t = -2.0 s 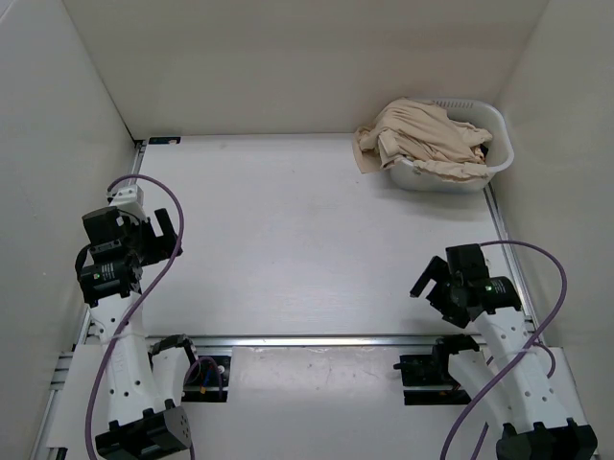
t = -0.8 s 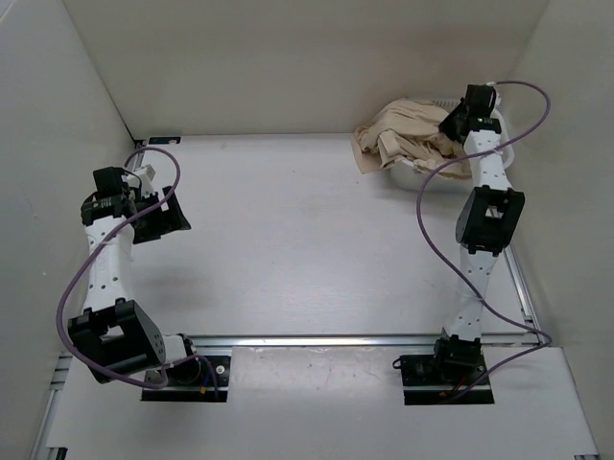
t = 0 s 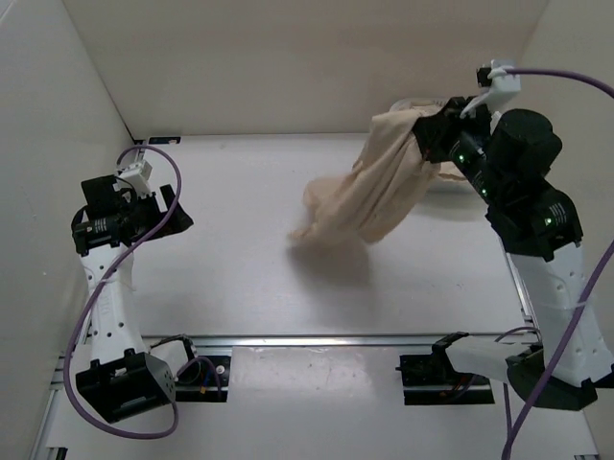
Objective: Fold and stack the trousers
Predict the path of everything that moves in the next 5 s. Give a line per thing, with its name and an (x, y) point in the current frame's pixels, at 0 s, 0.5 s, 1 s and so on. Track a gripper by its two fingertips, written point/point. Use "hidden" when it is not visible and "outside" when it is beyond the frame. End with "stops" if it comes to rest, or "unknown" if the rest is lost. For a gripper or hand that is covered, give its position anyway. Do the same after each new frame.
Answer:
beige trousers: (374, 186) (353, 264) (349, 266) (349, 267) (348, 267) (354, 252) (360, 208) (333, 215) (329, 239) (339, 234) (343, 232)
robot's left gripper: (164, 227)/(191, 220) (193, 227)/(216, 224) (261, 232)/(283, 244) (376, 276)/(390, 301) (377, 299)/(377, 299) (307, 232)/(307, 232) (135, 157)/(135, 157) (88, 171)/(88, 171) (109, 188)/(109, 188) (191, 169)/(214, 167) (267, 259)/(287, 272)
robot's right gripper: (413, 118)/(413, 118) (302, 182)/(330, 181) (400, 217)/(426, 232) (396, 284)/(418, 302) (400, 288)/(400, 288) (430, 267)/(430, 267) (479, 176)/(479, 176) (531, 189)/(531, 189) (495, 201)/(495, 201) (459, 191)/(488, 206) (454, 261)/(478, 281)

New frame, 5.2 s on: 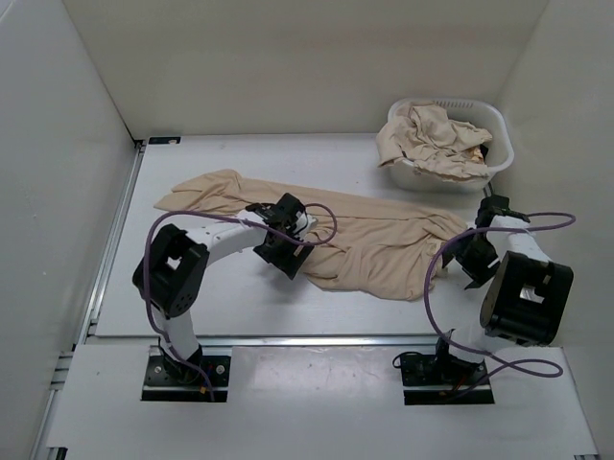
beige trousers: (343, 232) (339, 232) (321, 234) (306, 234) (313, 224) (313, 224) (311, 229) (309, 233) (306, 230) stops
robot's left gripper: (272, 263)/(293, 277) (301, 263)/(301, 263) (219, 237)/(219, 237) (243, 199)/(249, 200) (187, 217)/(212, 216) (197, 241)/(220, 241) (165, 237)/(165, 237) (125, 233)/(125, 233) (140, 237)/(140, 237) (132, 214)/(154, 207) (133, 252)/(145, 247)
robot's right gripper: (446, 268)/(466, 287) (435, 277)/(436, 278) (457, 264)/(457, 264) (456, 263)/(456, 263) (458, 262)/(458, 262) (455, 269)/(455, 269) (469, 263)/(469, 263) (483, 261)/(483, 261) (495, 252)/(495, 252) (493, 256)/(493, 256) (487, 264)/(487, 264)

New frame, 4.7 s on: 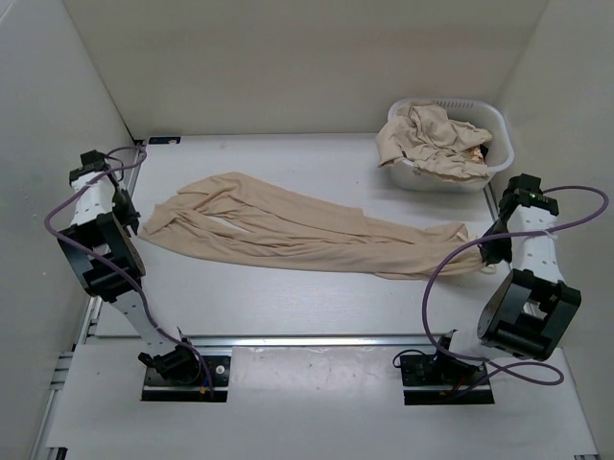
beige trousers: (301, 230) (301, 230) (301, 230) (301, 230) (301, 230) (301, 230) (301, 230) (303, 230) (312, 230) (320, 240) (309, 239)
robot's left gripper: (132, 234)/(136, 233) (134, 245)/(151, 237) (148, 238)/(155, 234) (144, 241)/(154, 235) (119, 225)/(134, 217) (128, 253)/(144, 243) (133, 246)/(148, 238) (141, 234)/(145, 232) (123, 250)/(123, 250) (107, 259)/(107, 259) (89, 223)/(89, 223)
robot's right gripper: (488, 263)/(488, 263) (486, 264)/(486, 264) (486, 265)/(486, 265) (484, 264)/(484, 264) (483, 264)/(483, 264) (483, 264)/(483, 264) (479, 268)/(479, 268) (477, 269)/(477, 269) (508, 228)/(508, 228) (498, 234)/(498, 234) (507, 225)/(507, 225)

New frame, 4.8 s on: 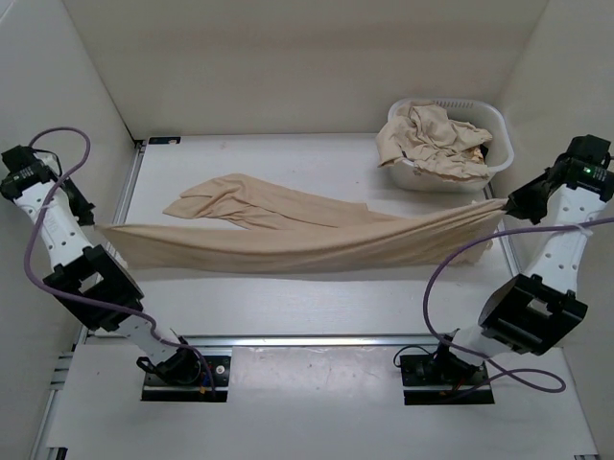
beige trousers: (305, 234) (313, 247) (320, 258) (320, 258) (320, 258) (320, 258) (320, 258) (320, 258) (316, 256) (309, 253) (301, 250)
robot's left gripper: (91, 222)/(91, 222) (104, 272)/(104, 272) (102, 297)/(116, 286) (108, 297)/(122, 287) (119, 291)/(132, 282) (117, 282)/(119, 281) (110, 279)/(113, 276) (122, 287)/(122, 287) (103, 266)/(103, 266) (68, 227)/(68, 227) (71, 210)/(71, 210)
robot's right gripper: (506, 211)/(506, 211) (495, 287)/(495, 287) (499, 301)/(499, 301) (499, 304)/(499, 304) (503, 303)/(503, 303) (503, 302)/(503, 302) (503, 300)/(503, 300) (504, 298)/(504, 298) (506, 295)/(506, 295) (523, 274)/(523, 274) (514, 266)/(514, 266)

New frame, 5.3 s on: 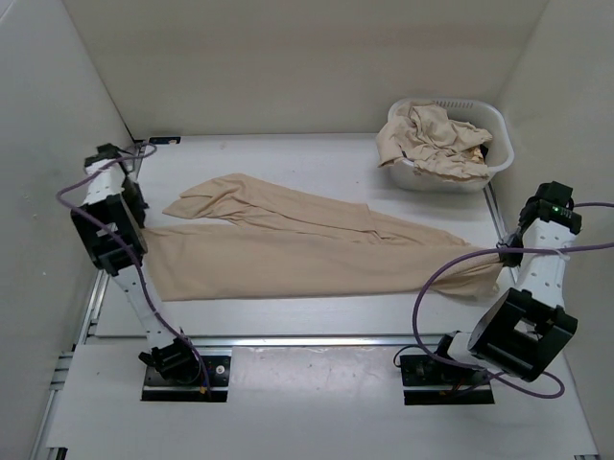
beige trousers: (299, 249) (299, 249) (299, 249) (300, 257) (303, 269) (301, 277) (301, 277) (301, 277) (300, 279) (295, 282) (293, 284)
robot's left gripper: (141, 226)/(141, 226) (121, 237)/(140, 229) (137, 297)/(156, 287) (140, 296)/(140, 296) (111, 321)/(111, 321) (93, 299)/(108, 288) (127, 231)/(146, 223) (185, 193)/(209, 188) (182, 218)/(182, 218) (146, 196)/(152, 194) (140, 215)/(158, 209)
robot's right gripper: (506, 264)/(506, 264) (499, 266)/(499, 266) (494, 271)/(494, 271) (485, 291)/(485, 291) (490, 319)/(490, 319) (507, 291)/(524, 319) (471, 247)/(486, 265) (464, 255)/(471, 264) (471, 261)/(471, 261) (466, 247)/(466, 247) (470, 242)/(470, 242)

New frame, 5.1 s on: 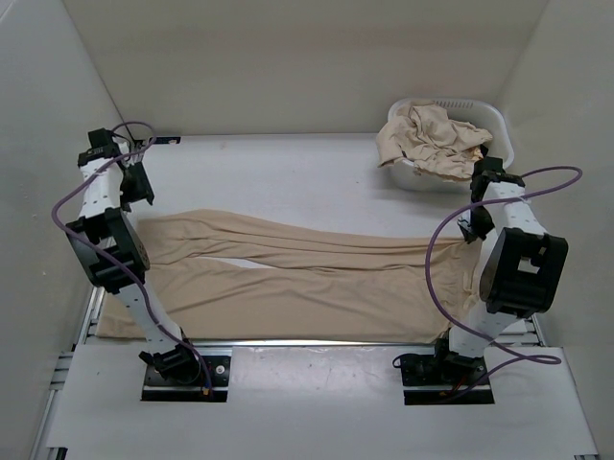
beige trousers: (293, 285) (293, 284) (294, 282) (296, 273) (289, 287) (286, 292) (288, 297) (287, 296) (286, 294) (288, 301) (289, 302)
robot's left gripper: (132, 210)/(151, 203) (134, 221)/(156, 212) (165, 220)/(166, 219) (127, 181)/(127, 181) (108, 252)/(108, 252) (77, 230)/(77, 230) (97, 309)/(97, 309) (72, 270)/(72, 270) (80, 264)/(80, 264) (81, 312)/(81, 312) (89, 342)/(103, 324)
robot's right gripper: (471, 242)/(471, 242) (480, 240)/(480, 240) (477, 233)/(477, 233) (487, 212)/(487, 212) (483, 258)/(483, 258) (486, 253)/(486, 253) (460, 319)/(460, 319) (480, 277)/(480, 277) (487, 278)/(487, 278) (486, 312)/(486, 312) (489, 301)/(509, 325)

